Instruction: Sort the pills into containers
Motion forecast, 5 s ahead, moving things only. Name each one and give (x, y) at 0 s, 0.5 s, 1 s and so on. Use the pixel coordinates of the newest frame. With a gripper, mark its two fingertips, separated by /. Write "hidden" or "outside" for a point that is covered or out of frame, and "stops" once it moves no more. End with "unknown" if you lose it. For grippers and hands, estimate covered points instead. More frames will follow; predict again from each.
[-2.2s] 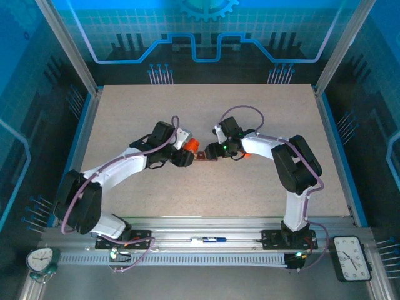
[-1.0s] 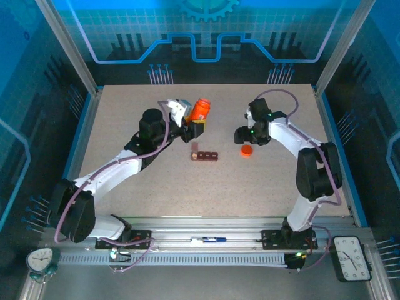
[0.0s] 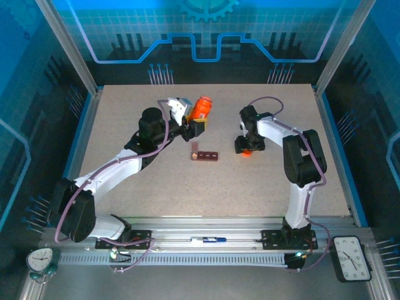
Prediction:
orange pill bottle: (201, 109) (202, 110) (203, 114) (205, 121) (209, 126) (209, 127) (209, 130) (209, 132) (210, 134) (211, 132) (212, 128)
orange bottle cap: (246, 151) (246, 149) (242, 138) (232, 114) (224, 112) (217, 121) (217, 123) (216, 125) (217, 126) (218, 124) (219, 120)
robot's left gripper: (199, 112)/(207, 120) (200, 113)/(207, 120) (201, 117)/(208, 124) (203, 122)/(210, 130) (205, 126)/(212, 135) (206, 127)/(212, 136) (206, 129)/(213, 138) (206, 131)/(212, 141) (206, 135)/(212, 143) (205, 133)/(211, 141) (209, 128)/(215, 137)
robot's right gripper: (240, 152)/(254, 150) (242, 151)/(251, 150) (238, 136)/(247, 135) (229, 114)/(237, 114) (221, 113)/(229, 113) (216, 122)/(222, 121) (215, 123)/(221, 123) (215, 126)/(221, 125) (214, 128)/(220, 129) (210, 125)/(218, 128) (214, 112)/(225, 117)

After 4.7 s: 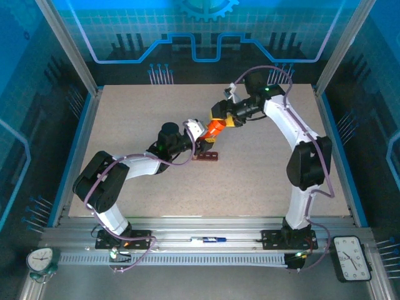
orange pill bottle: (212, 131) (213, 127) (214, 122) stops
orange bottle cap: (219, 122) (219, 118) (218, 113) stops
robot's left gripper: (209, 129)/(214, 139) (209, 126)/(215, 136) (212, 124)/(218, 132) (214, 123)/(219, 131) (214, 124)/(219, 132) (213, 125)/(218, 133) (210, 126)/(216, 133) (210, 125)/(216, 132) (211, 126)/(217, 133) (212, 119)/(218, 126) (214, 122)/(219, 130)
robot's right gripper: (210, 119)/(220, 124) (222, 103)/(232, 109) (226, 100)/(236, 101) (217, 108)/(228, 105) (216, 112)/(223, 110) (215, 113)/(221, 112) (213, 113)/(221, 114) (213, 112)/(221, 113) (214, 112)/(222, 115) (214, 104)/(229, 109) (221, 100)/(234, 97)

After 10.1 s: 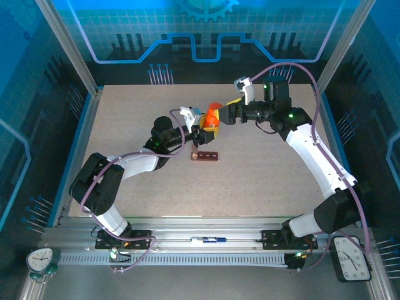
robot's right gripper: (216, 112)/(227, 106) (211, 111)/(223, 105) (211, 111)/(218, 107) (210, 112)/(218, 107) (211, 111)/(217, 107) (216, 112)/(220, 106) (215, 109)/(219, 105) (218, 106)/(224, 103) (214, 109)/(220, 106) (215, 112)/(221, 108) (215, 113)/(221, 109)

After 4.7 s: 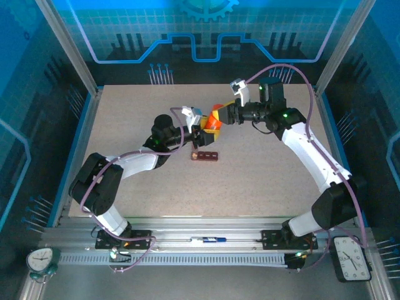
robot's right gripper: (215, 113)/(221, 109) (214, 114)/(220, 110) (211, 114)/(218, 112) (210, 113)/(219, 113) (211, 110)/(223, 111) (218, 107)/(234, 104) (216, 107)/(225, 102) (214, 110)/(220, 106) (213, 111)/(218, 108) (210, 113)/(218, 113) (213, 109)/(227, 110)

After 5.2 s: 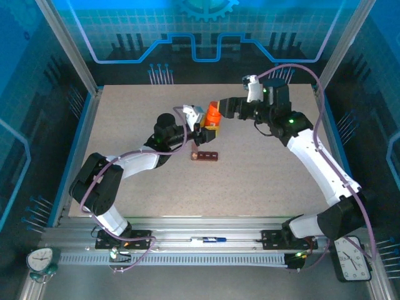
robot's right gripper: (219, 104)/(234, 103) (215, 105)/(227, 98) (213, 108)/(219, 104) (214, 109)/(219, 105) (213, 113)/(219, 106) (212, 112)/(219, 109) (210, 112)/(218, 110) (210, 113)/(218, 110) (209, 113)/(219, 111) (207, 110)/(222, 107) (219, 99)/(234, 94)

